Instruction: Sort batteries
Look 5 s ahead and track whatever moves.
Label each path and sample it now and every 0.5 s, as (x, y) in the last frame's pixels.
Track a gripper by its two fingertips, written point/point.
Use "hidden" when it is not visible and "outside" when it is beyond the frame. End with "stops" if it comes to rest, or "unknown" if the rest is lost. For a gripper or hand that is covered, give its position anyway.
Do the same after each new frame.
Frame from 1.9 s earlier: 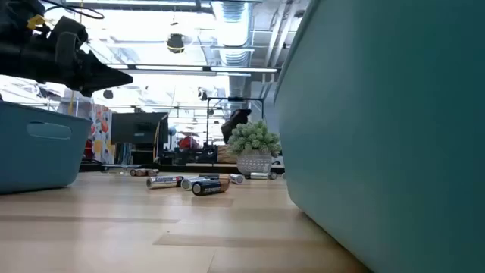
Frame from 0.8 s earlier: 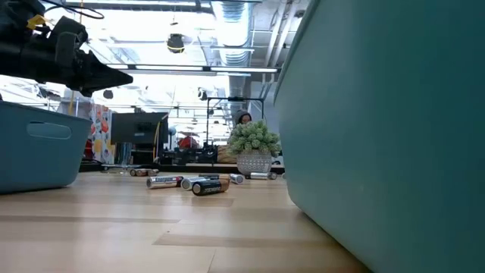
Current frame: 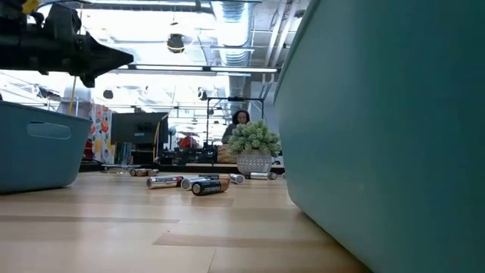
robot's left gripper: (133, 58)/(133, 58) (133, 61)/(133, 61) (141, 65)/(141, 65) (148, 72)/(148, 72) (150, 74)/(150, 74) (150, 74)/(150, 74) (150, 74)/(150, 74) (150, 74)/(150, 74) (150, 74)/(150, 74) (149, 78)/(149, 78) (149, 80)/(149, 78)
robot's right gripper: (387, 15)/(385, 18) (380, 2)/(377, 5) (355, 11)/(351, 16) (402, 112)/(391, 122) (440, 167)/(434, 165) (445, 197)/(440, 190) (451, 210)/(448, 206) (446, 199)/(444, 197) (414, 157)/(414, 157) (373, 53)/(369, 58) outside

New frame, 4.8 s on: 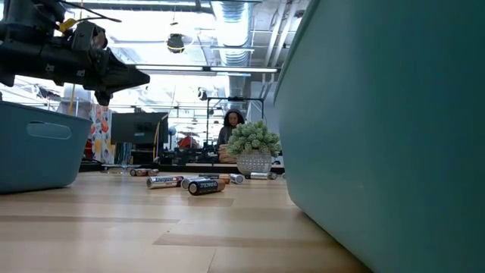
robot's left gripper: (149, 79)/(149, 78) (149, 81)/(149, 78) (148, 89)/(148, 86) (146, 108)/(152, 103) (174, 124)/(179, 123) (173, 149)/(181, 149) (154, 155)/(163, 156) (153, 156)/(163, 157) (157, 156)/(167, 156) (192, 149)/(197, 148) (209, 153)/(208, 152)
robot's right gripper: (385, 10)/(379, 18) (410, 17)/(391, 40) outside/(364, 36) outside/(322, 10) (332, 42)/(331, 48) (340, 44)/(339, 50) (339, 47)/(339, 52) (337, 52)/(337, 56) stops

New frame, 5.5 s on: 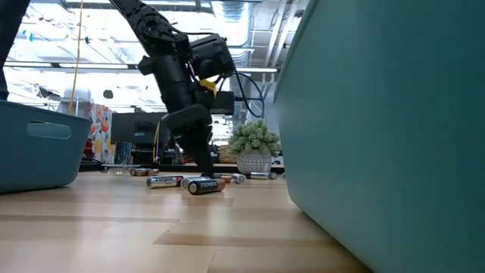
black and copper Duracell battery: (216, 178) (219, 179) (219, 179) (218, 180) (216, 180) (219, 179) (224, 178) (228, 176) (222, 148) (184, 88) (78, 56)
silver battery: (238, 178) (251, 178) (263, 178) (274, 178) (286, 178) hidden hidden hidden hidden hidden hidden
shiny copper-tipped battery: (200, 183) (200, 183) (200, 183) (200, 183) (201, 183) (205, 182) (208, 182) stops
robot's left gripper: (210, 172)/(209, 172) (212, 182)/(212, 183) (214, 180)/(214, 180) (218, 165)/(218, 163) (211, 174)/(209, 172) (212, 174)/(211, 174) (214, 183)/(214, 184) (218, 182)/(218, 183) (226, 156)/(226, 156) (178, 83)/(176, 82) (47, 59)/(42, 55)

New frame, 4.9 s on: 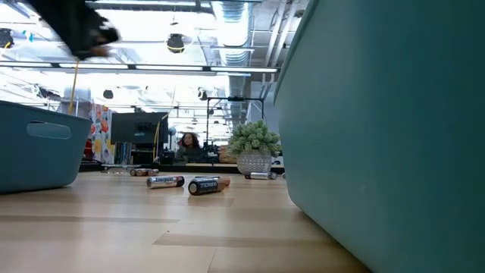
black and copper Duracell battery: (92, 52) (18, 71) hidden hidden hidden hidden hidden hidden hidden hidden hidden
robot's left gripper: (78, 55)/(74, 51) outside (19, 89)/outside (100, 69)/(95, 61) (116, 87)/(113, 80) (116, 93)/(113, 88) stops
robot's right gripper: (333, 47)/(335, 52) (333, 45)/(335, 52) (337, 70)/(340, 76) (343, 122)/(349, 125) (341, 155)/(348, 155) (346, 175)/(356, 174) (341, 178)/(350, 177) (357, 165)/(359, 163) (363, 183)/(363, 178) (356, 184)/(357, 180) (356, 185)/(356, 184)

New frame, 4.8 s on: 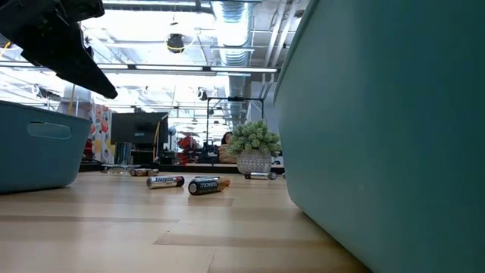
robot's left gripper: (117, 92)/(114, 88) (117, 92)/(115, 87) (118, 91)/(116, 86) (124, 91)/(124, 87) (131, 95)/(133, 92) (134, 97)/(138, 93) (141, 105)/(148, 100) (154, 122)/(162, 120) (166, 123)/(170, 117) (178, 148)/(180, 143) (171, 167)/(173, 165)
robot's right gripper: (356, 186)/(356, 183) (355, 184)/(355, 184) (341, 169)/(341, 168) (321, 98)/(320, 100) outside outside/(380, 28) outside/(339, 30) (317, 4)/(308, 18) (320, 52)/(318, 60) (321, 58)/(318, 65) (321, 59)/(319, 66)

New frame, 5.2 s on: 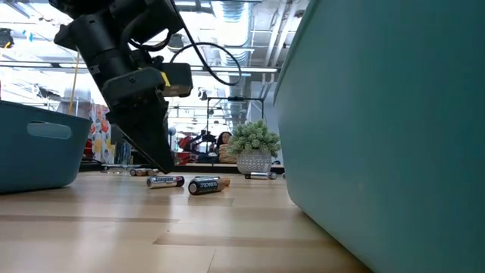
silver Energizer battery: (165, 182) (162, 181) (161, 181) (171, 157) (225, 101) (267, 76) hidden hidden hidden hidden hidden
robot's left gripper: (168, 169)/(170, 166) (164, 186)/(166, 187) (159, 189)/(160, 189) (169, 159)/(169, 159) (230, 92)/(230, 89) (293, 57)/(292, 53) (334, 67)/(330, 57) (326, 74)/(317, 53) (278, 52)/(272, 41) (226, 79)/(226, 73) (205, 89)/(208, 82)
robot's right gripper: (321, 59)/(319, 66) (321, 59)/(318, 66) (320, 60)/(318, 67) (320, 60)/(318, 67) (315, 39)/(314, 48) (320, 0)/(318, 13) outside outside (341, 33)/(338, 43) (387, 102)/(381, 110) (418, 135)/(407, 143)

